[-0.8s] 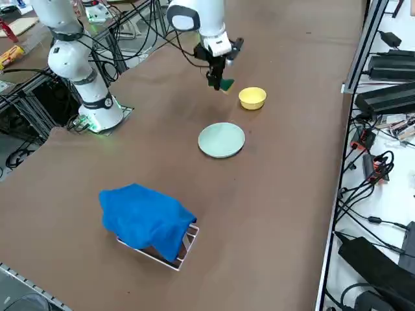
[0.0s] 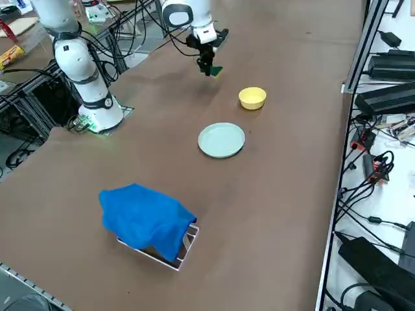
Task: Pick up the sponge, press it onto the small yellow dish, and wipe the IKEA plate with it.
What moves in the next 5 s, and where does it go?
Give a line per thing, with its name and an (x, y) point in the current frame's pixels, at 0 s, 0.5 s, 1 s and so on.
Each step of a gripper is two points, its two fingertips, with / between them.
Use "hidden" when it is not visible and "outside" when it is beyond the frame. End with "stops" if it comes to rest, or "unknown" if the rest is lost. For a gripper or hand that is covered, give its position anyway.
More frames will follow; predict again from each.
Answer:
green and yellow sponge: (213, 71) (210, 77) (206, 84) (204, 89) stops
gripper: (209, 75)/(211, 72) (202, 78)/(203, 75) (199, 89)/(200, 87) (199, 92)/(201, 89) (199, 94)/(203, 88) (202, 89)/(209, 78) (208, 78)/(216, 66) (212, 66)/(221, 53) (217, 46)/(229, 33) (214, 52)/(227, 38) (206, 49)/(223, 34)

